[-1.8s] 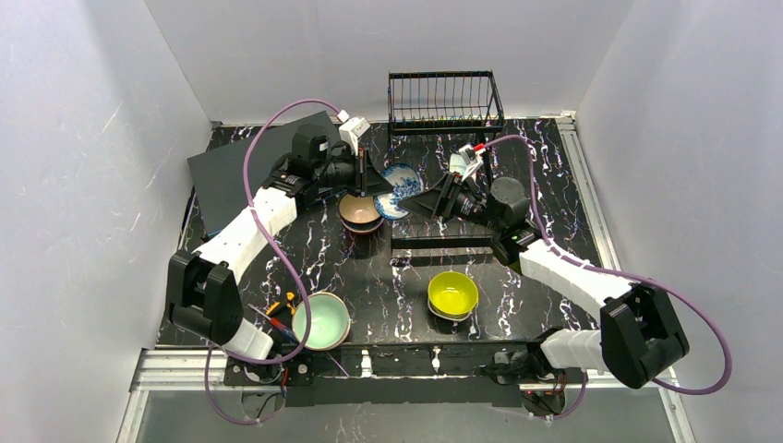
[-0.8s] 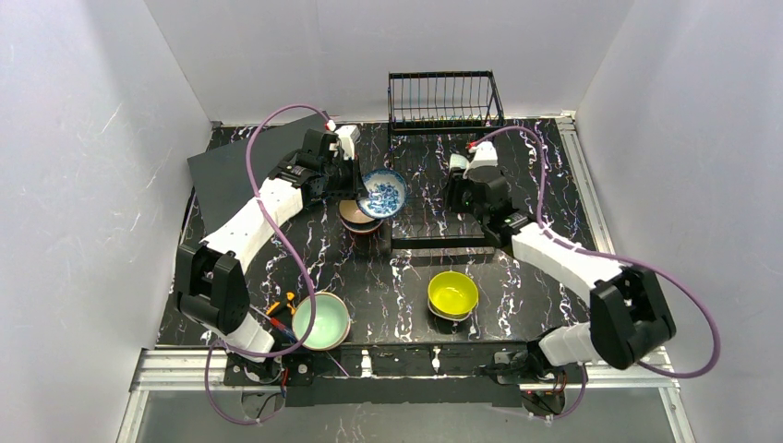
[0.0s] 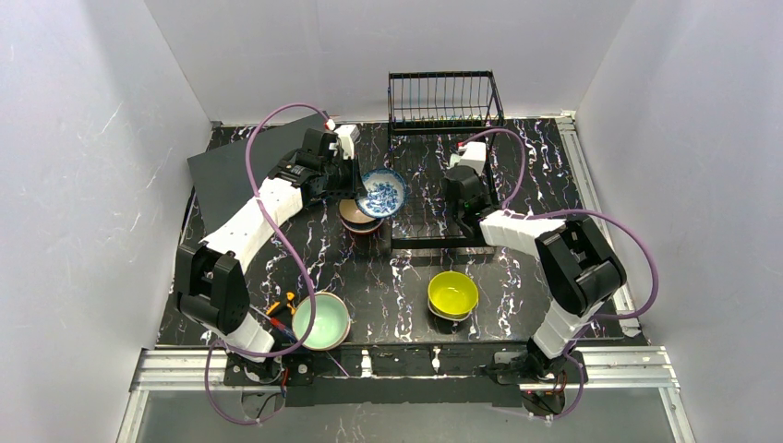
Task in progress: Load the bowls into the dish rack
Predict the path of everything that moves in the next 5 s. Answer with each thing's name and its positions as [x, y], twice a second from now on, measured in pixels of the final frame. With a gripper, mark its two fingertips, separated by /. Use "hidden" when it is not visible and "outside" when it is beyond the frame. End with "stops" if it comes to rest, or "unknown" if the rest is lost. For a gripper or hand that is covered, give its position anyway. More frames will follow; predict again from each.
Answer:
blue and white patterned bowl: [382, 193] [382, 193] [382, 193] [382, 193] [385, 194] [392, 195] [399, 196] [407, 204] [413, 206] [405, 199] [404, 198]
small pale celadon bowl: [462, 165] [460, 167] [449, 170] [428, 178] stops
robot's left gripper: [367, 194]/[367, 194] [366, 195]/[367, 195] [367, 195]/[367, 195] [367, 195]/[368, 195] [369, 195]/[370, 195] [383, 193]/[383, 193] [393, 194]/[393, 194] [401, 199]/[401, 200] [402, 200]/[404, 200] [399, 197]/[400, 197] [399, 195]/[400, 195]
robot's right gripper: [459, 181]/[459, 181] [469, 185]/[469, 185] [452, 185]/[452, 185] [445, 183]/[445, 183] [429, 185]/[451, 186] [418, 205]/[438, 203] [406, 210]/[419, 211] [408, 204]/[415, 205] stops

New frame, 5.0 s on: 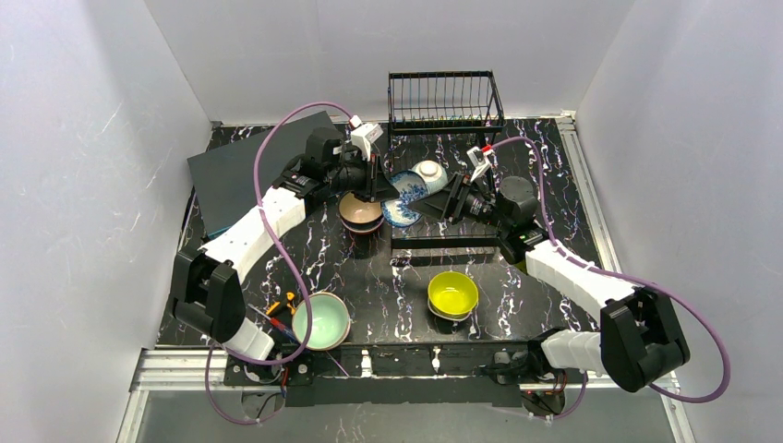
blue and white patterned bowl: [404, 198] [410, 202] [441, 190] [466, 191] [466, 189] [466, 186] [465, 183] [465, 179] [465, 173] stops
robot's right gripper: [409, 203]/[417, 203] [412, 204]/[426, 203] [438, 193]/[461, 192] [454, 193]/[479, 190] [456, 190]/[482, 185] [457, 186]/[482, 181] [452, 178]/[477, 173] [448, 176]/[473, 172] [449, 176]/[480, 174] [453, 177]/[485, 175] [447, 184]/[479, 178]

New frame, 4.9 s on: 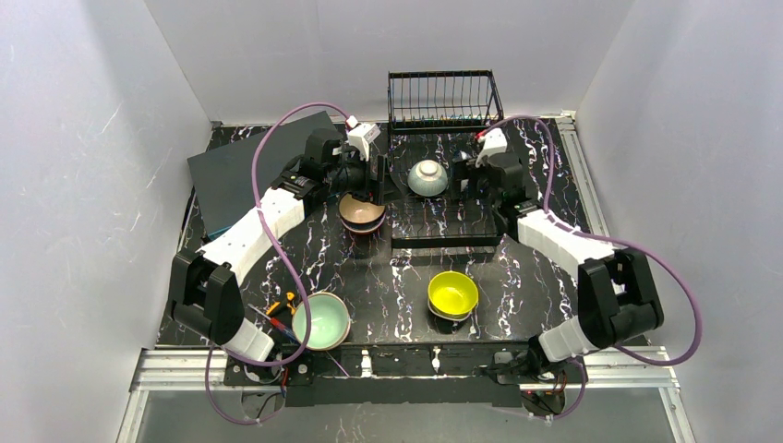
small pale celadon bowl: [427, 179] [427, 179] [427, 179] [427, 179] [425, 179] [422, 194] [421, 204] [421, 206] [425, 200] [424, 200] [422, 194]
robot's right gripper: [451, 179]/[483, 174] [415, 194]/[445, 184] [414, 179]/[445, 173] [416, 170]/[443, 168] [421, 167]/[436, 165] [420, 183]/[435, 181] [421, 195]/[437, 193] [421, 195]/[436, 192] [426, 188]/[441, 186] [430, 190]/[445, 190] [430, 179]/[443, 181]

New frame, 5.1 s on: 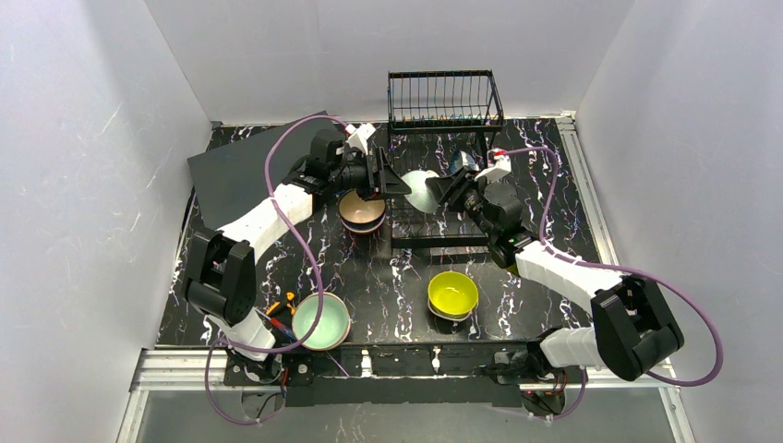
small pale celadon bowl: [422, 191] [417, 186] [418, 185] [416, 190] [411, 188] [409, 190] [404, 199] [403, 198] [403, 196] [406, 197] [421, 198]
robot's right gripper: [430, 178]/[443, 181] [427, 174]/[438, 179] [429, 174]/[439, 179] [429, 180]/[437, 185] [425, 183]/[431, 187] [421, 189]/[444, 193] [409, 202]/[437, 195] [391, 206]/[421, 197] [394, 201]/[413, 195] [393, 202]/[416, 194] [418, 200]/[442, 195]

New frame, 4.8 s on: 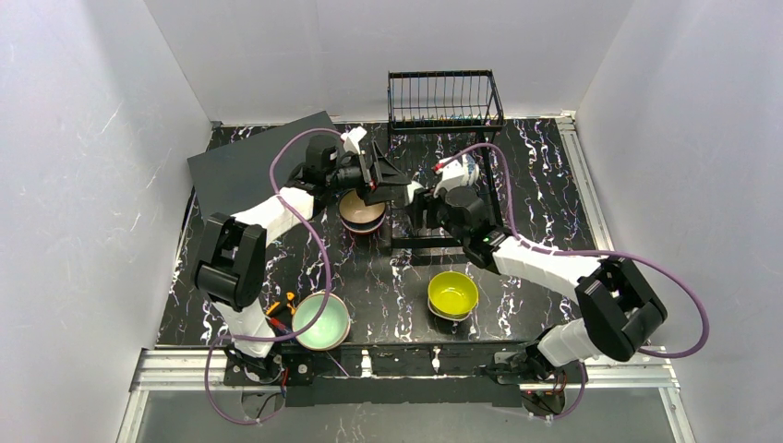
small pale celadon bowl: [417, 201] [429, 192] [437, 181] [438, 176] stops
robot's left gripper: [399, 197]/[410, 180] [388, 194]/[405, 182] [380, 190]/[400, 182] [380, 191]/[400, 183] [380, 191]/[400, 183] [380, 191]/[400, 183] [380, 191]/[400, 183] [372, 192]/[395, 183] [347, 192]/[375, 181] [338, 202]/[360, 194] [339, 210]/[350, 207]
robot's right gripper: [408, 205]/[432, 199] [428, 194]/[453, 188] [428, 186]/[453, 181] [428, 180]/[452, 175] [426, 178]/[450, 174] [426, 177]/[450, 174] [424, 179]/[456, 174] [421, 183]/[453, 178] [431, 196]/[463, 194] [435, 207]/[467, 203] [436, 211]/[468, 207]

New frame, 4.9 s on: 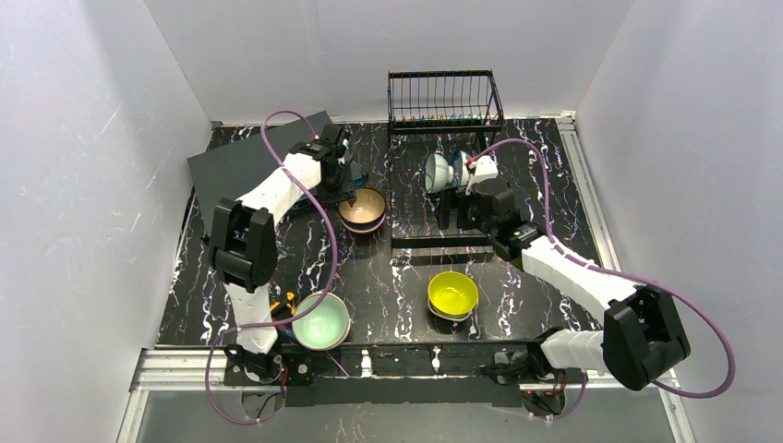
brown bowl with tan interior: [361, 210] [364, 208] [367, 207] [372, 205] [385, 199] [392, 197] [399, 195] [403, 194] stops
robot's left gripper: [339, 209]/[351, 206] [345, 210]/[347, 210] [345, 209]/[346, 209] [351, 206]/[352, 206] [368, 201]/[369, 201] [378, 192]/[379, 192] [386, 191]/[387, 191] [390, 192]/[390, 192] stops
robot's right gripper: [436, 210]/[468, 206] [436, 210]/[468, 207] [430, 209]/[461, 206] [424, 204]/[453, 201] [413, 201]/[437, 199] [406, 206]/[423, 207] [403, 204]/[414, 204] [405, 207]/[415, 205] [407, 206]/[417, 204] [409, 205]/[418, 204] [413, 204]/[422, 204]

